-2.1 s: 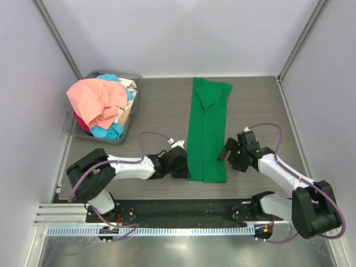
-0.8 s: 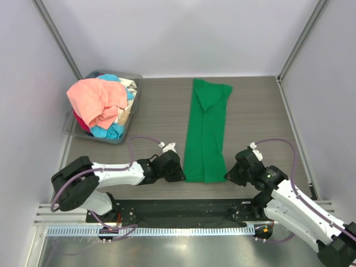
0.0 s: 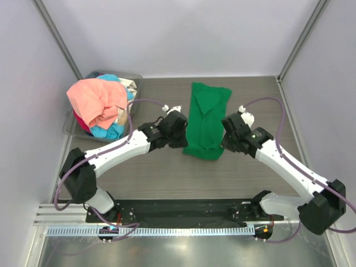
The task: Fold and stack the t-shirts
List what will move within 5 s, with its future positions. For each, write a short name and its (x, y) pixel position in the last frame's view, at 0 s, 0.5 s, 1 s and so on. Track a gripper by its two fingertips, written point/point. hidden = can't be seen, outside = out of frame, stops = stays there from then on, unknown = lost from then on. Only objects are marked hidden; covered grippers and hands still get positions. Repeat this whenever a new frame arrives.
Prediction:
green t-shirt: (207, 120) (206, 117) (207, 115) (207, 115) (207, 115) (207, 115) (208, 116) (208, 118) (204, 136) (203, 141) (201, 140)
robot's left gripper: (187, 144)/(187, 144) (188, 122)/(188, 122) (192, 117)/(192, 117) (186, 108)/(193, 105) (174, 127)/(184, 124) (179, 143)/(187, 140) (184, 146)/(189, 144) (190, 145)/(190, 145) (198, 161)/(199, 161) (190, 155)/(190, 155) (183, 135)/(183, 135)
robot's right gripper: (225, 145)/(225, 145) (226, 126)/(226, 126) (226, 121)/(226, 121) (221, 105)/(233, 110) (220, 129)/(233, 136) (216, 144)/(221, 147) (218, 147)/(218, 147) (218, 147)/(218, 148) (231, 154)/(231, 154) (233, 147)/(233, 147) (225, 131)/(225, 131)

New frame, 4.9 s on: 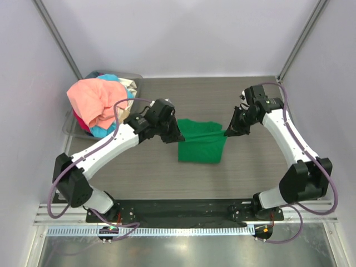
green t-shirt: (201, 141) (200, 139) (199, 133) (199, 133) (199, 133) (209, 128) (238, 106) (259, 96) (265, 91) stops
robot's left gripper: (183, 139)/(183, 139) (182, 123)/(182, 123) (181, 116)/(183, 115) (164, 111)/(180, 103) (137, 138)/(156, 132) (124, 153)/(144, 149) (121, 155)/(141, 151) (121, 155)/(141, 151) (121, 155)/(141, 151) (120, 155)/(140, 150) (118, 153)/(138, 148)
robot's right gripper: (226, 135)/(226, 135) (220, 121)/(220, 122) (215, 114)/(217, 115) (217, 108)/(232, 115) (210, 124)/(222, 130) (222, 125)/(222, 125) (254, 97)/(254, 97) (272, 89)/(272, 89) (274, 78)/(281, 78) (274, 77)/(290, 79) (240, 69)/(257, 75)

